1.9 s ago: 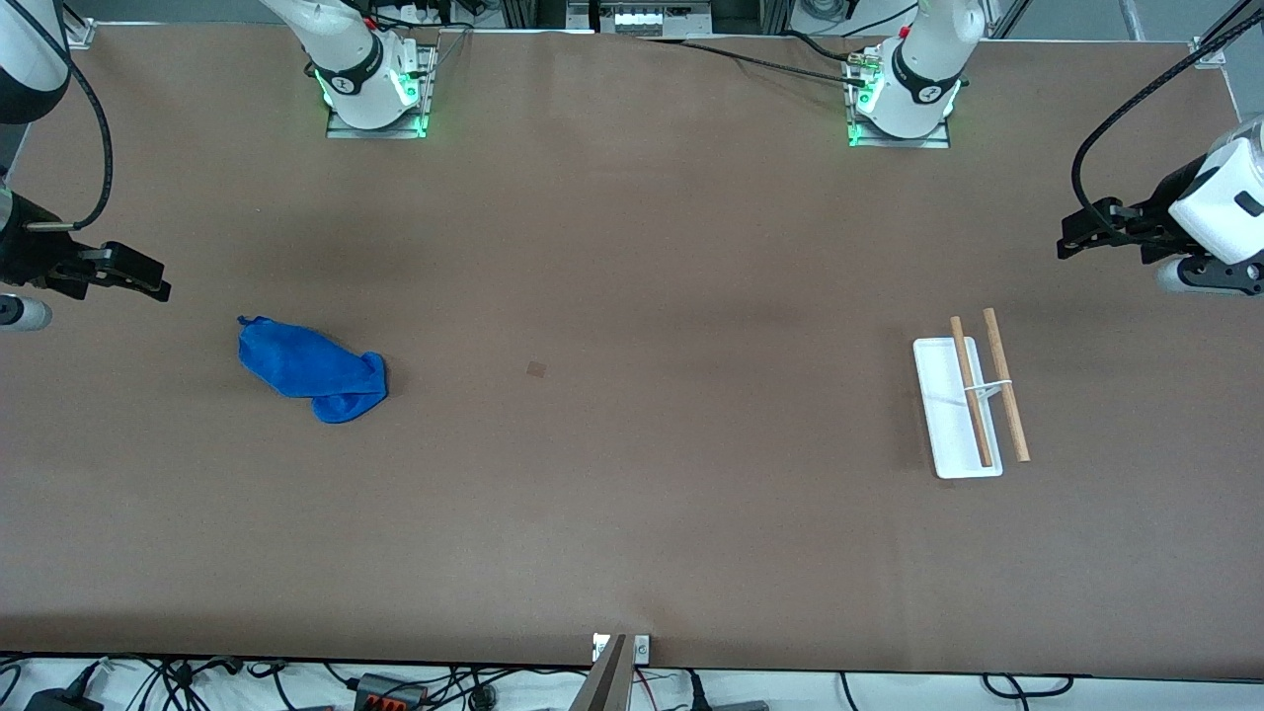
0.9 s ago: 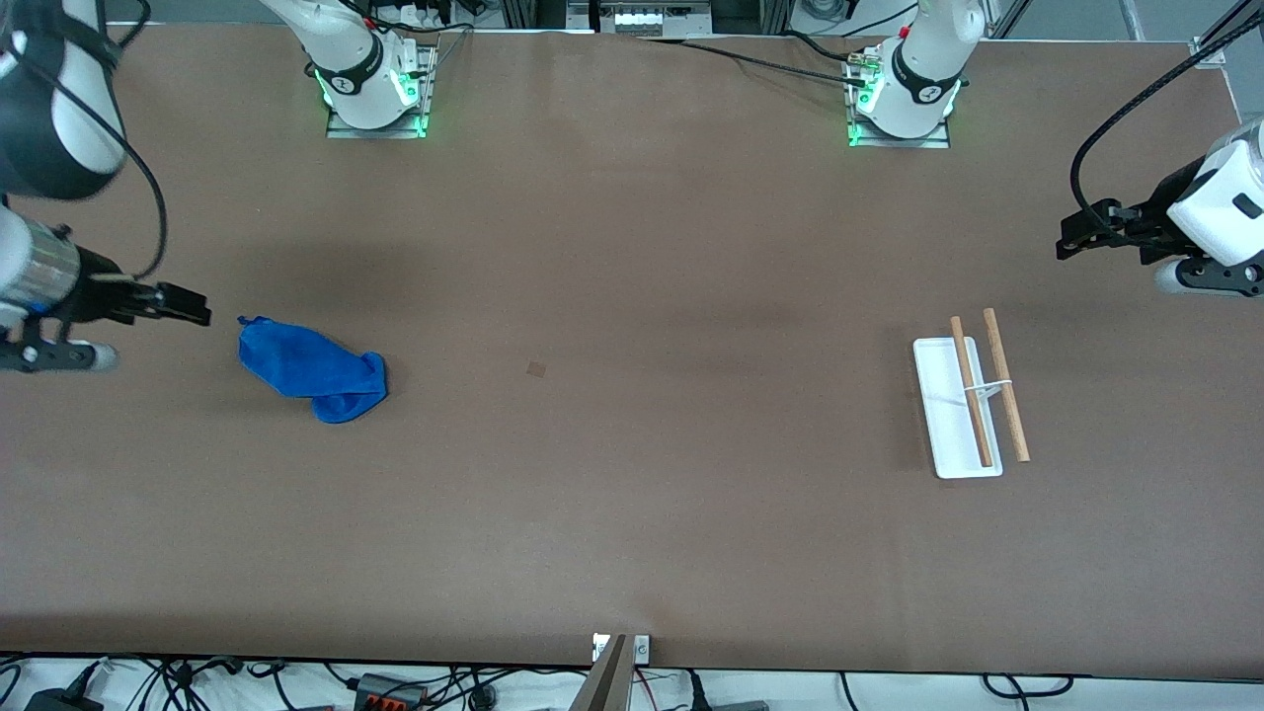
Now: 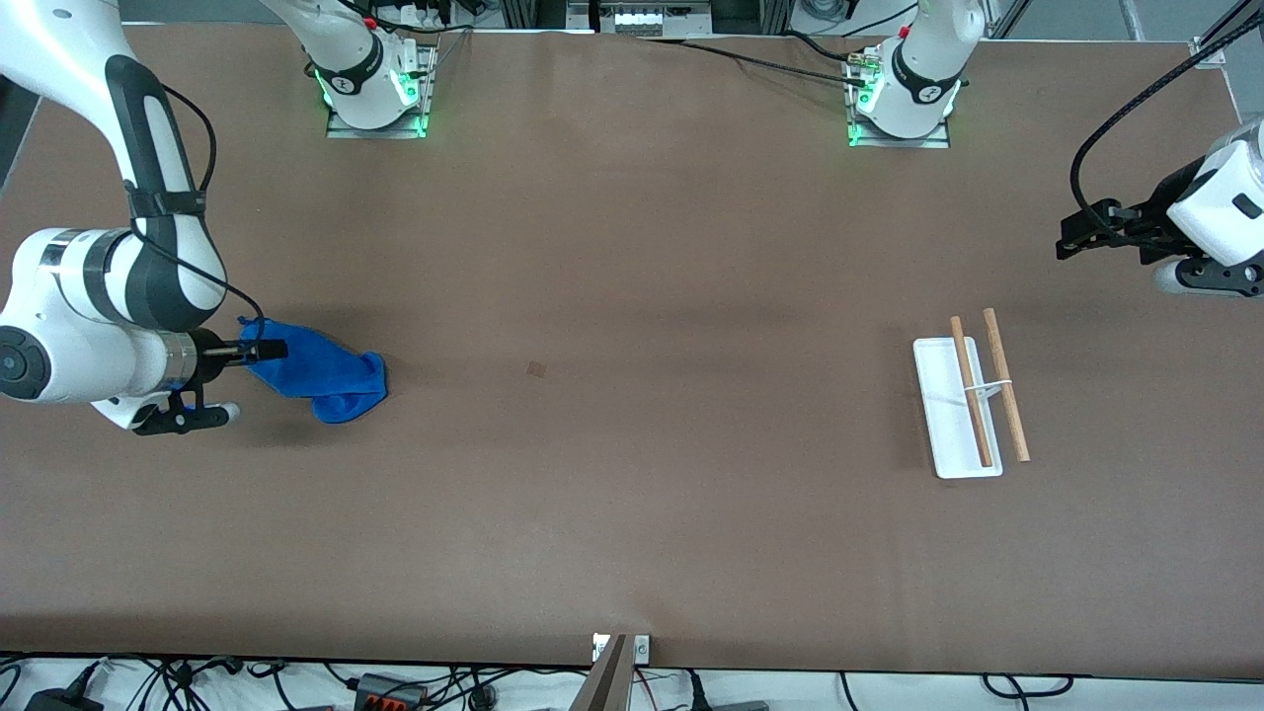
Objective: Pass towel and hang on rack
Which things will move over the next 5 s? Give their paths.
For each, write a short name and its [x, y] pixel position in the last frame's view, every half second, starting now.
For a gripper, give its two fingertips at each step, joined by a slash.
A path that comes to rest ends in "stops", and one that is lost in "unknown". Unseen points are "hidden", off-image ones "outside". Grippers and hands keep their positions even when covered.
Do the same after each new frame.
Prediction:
blue towel: [314, 369] [314, 369] [314, 369] [314, 369] [314, 369] [316, 369] [319, 370] [327, 378] [403, 372] [536, 349] [668, 327]
robot's left gripper: [1061, 252]/[1137, 257] [1061, 252]/[1137, 257] [1061, 252]/[1137, 257] [1061, 252]/[1137, 257] [1061, 252]/[1137, 257] [1061, 252]/[1138, 257] [1061, 252]/[1138, 257] [1061, 252]/[1138, 257] [1060, 255]/[1137, 260] [1048, 264]/[1121, 269] [976, 289]/[1033, 304]
robot's right gripper: [225, 357]/[281, 352] [208, 351]/[250, 325] [227, 339]/[261, 310] [224, 332]/[257, 306] [238, 328]/[265, 307] [253, 321]/[266, 312] [264, 318]/[265, 317] [261, 331]/[262, 330] [346, 348]/[347, 347] [544, 321]/[546, 319] [669, 285]/[670, 284]

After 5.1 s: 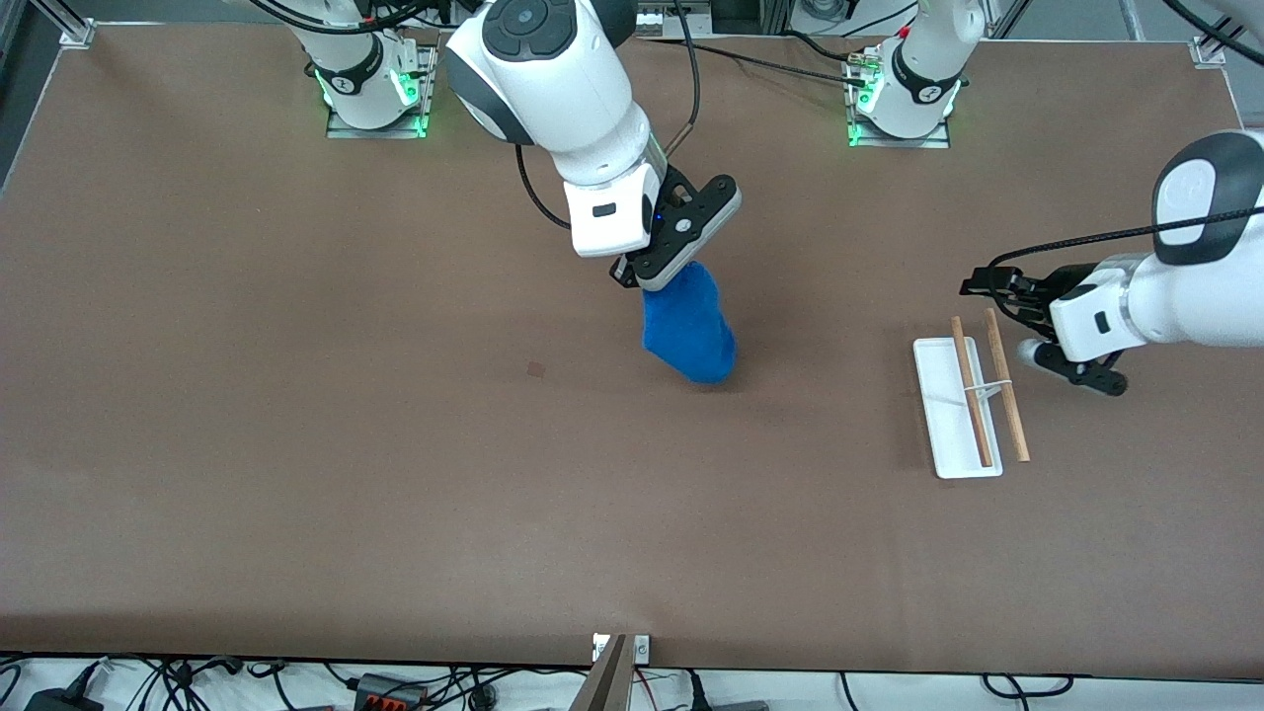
blue towel: [687, 322] [681, 324] [695, 314] [693, 314] [690, 316] [681, 316] [677, 316] [677, 316] [674, 365] [707, 367] [824, 338]
robot's left gripper: [965, 288]/[1018, 311] [915, 297]/[931, 348] [814, 296]/[811, 351] [752, 280]/[741, 338] [722, 281]/[714, 339] [688, 281]/[683, 339] [677, 288]/[673, 340] [672, 323]/[672, 331] [673, 330]/[674, 331] [707, 324]/[707, 326] [857, 292]/[858, 294]
robot's right gripper: [680, 283]/[681, 281] [691, 281]/[692, 279] [699, 273]/[700, 271] [699, 273]/[700, 271] [699, 273]/[700, 271] [699, 273]/[700, 271] [699, 273]/[700, 271] [698, 273]/[700, 272] [672, 298]/[705, 265] [625, 321]/[680, 272] [448, 378]/[515, 345]

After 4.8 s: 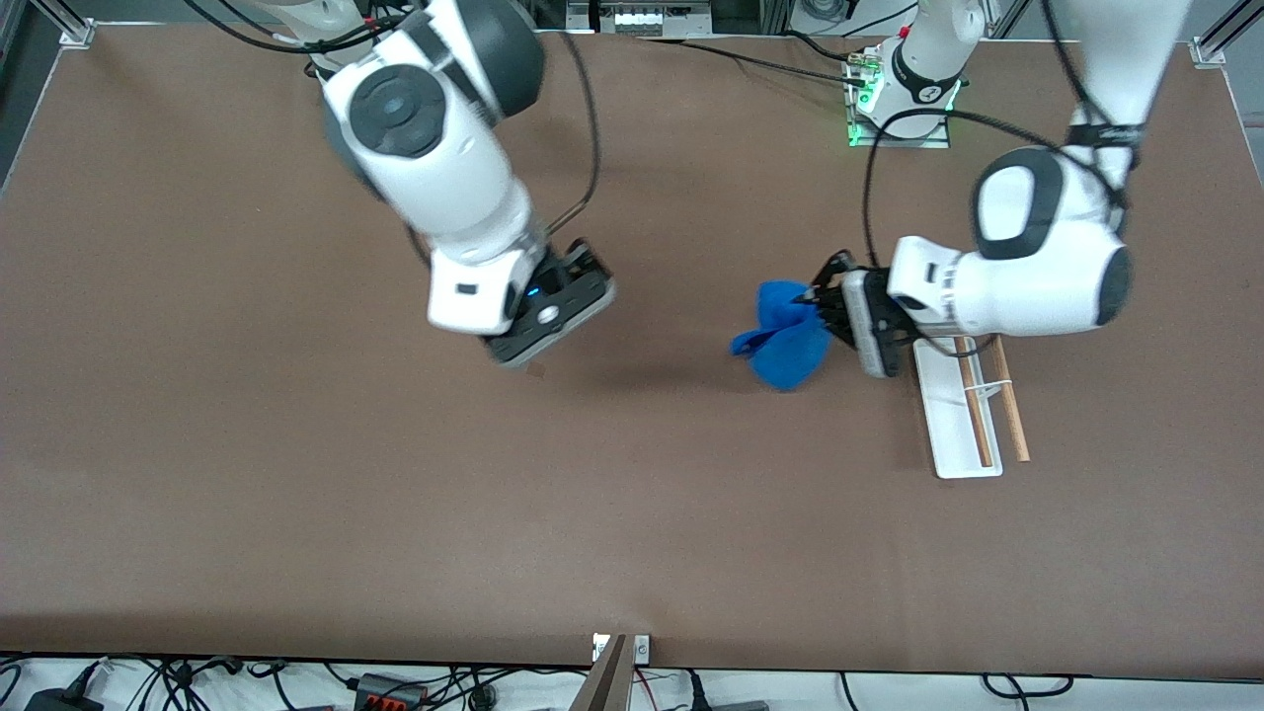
blue towel: [786, 336] [890, 342] [930, 348] [959, 365] [980, 380] [986, 383] [993, 386] [995, 387] [986, 389] stops
robot's left gripper: [799, 302]/[800, 304] [905, 280]/[906, 282] [958, 305]/[959, 306] [1000, 332]/[1002, 333] [1030, 363]/[1031, 364] [1064, 370]/[1065, 372] [1066, 379]/[1067, 380] [1058, 386]/[1062, 390] [1042, 378]/[1066, 404] [1049, 372]/[1085, 414] [1075, 358]/[1112, 403]
robot's right gripper: [525, 351]/[587, 310] [338, 401]/[408, 382] [258, 411]/[332, 401] [176, 407]/[252, 405] [68, 352]/[146, 359] [45, 323]/[126, 325] [77, 291]/[153, 293] [77, 281]/[153, 283] stops

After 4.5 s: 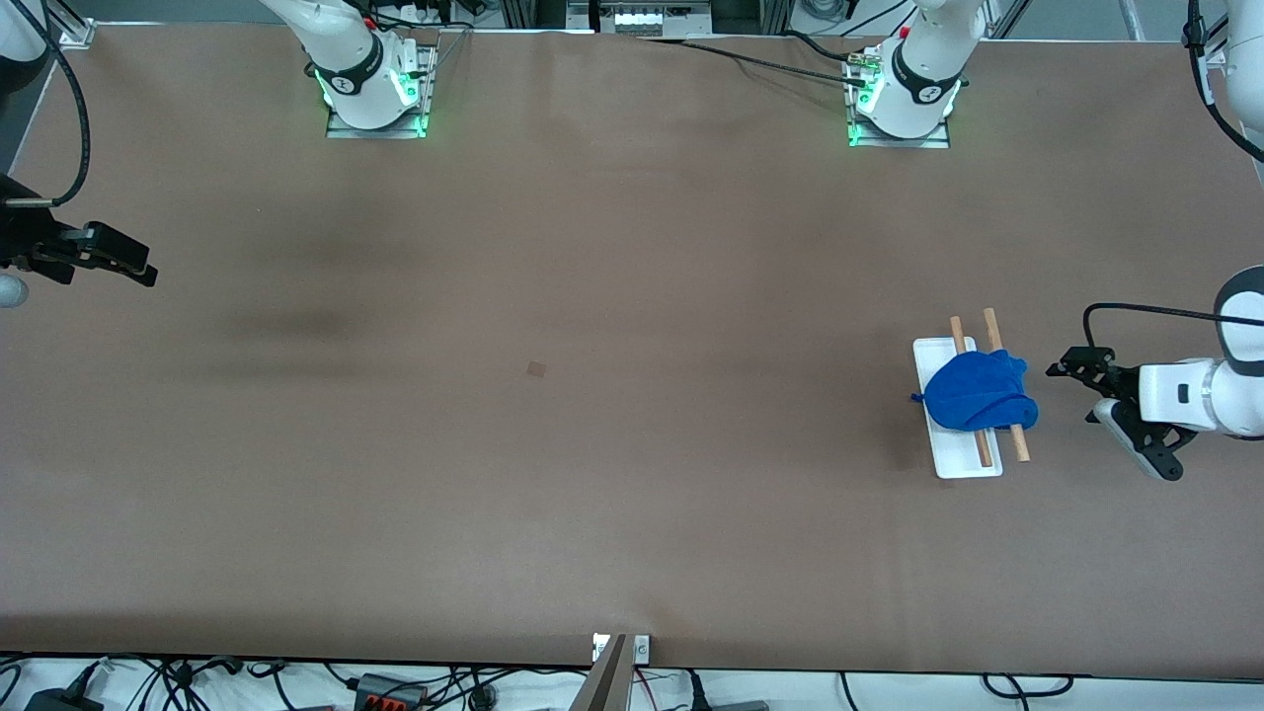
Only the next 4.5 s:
robot's left gripper: [1051, 371]/[1087, 414] [1076, 356]/[1114, 401] [1089, 339]/[1132, 385] [1096, 316]/[1163, 354] [1086, 289]/[1161, 308] [1074, 265]/[1149, 283] [1072, 256]/[1150, 265] [1069, 247]/[1146, 254] stops

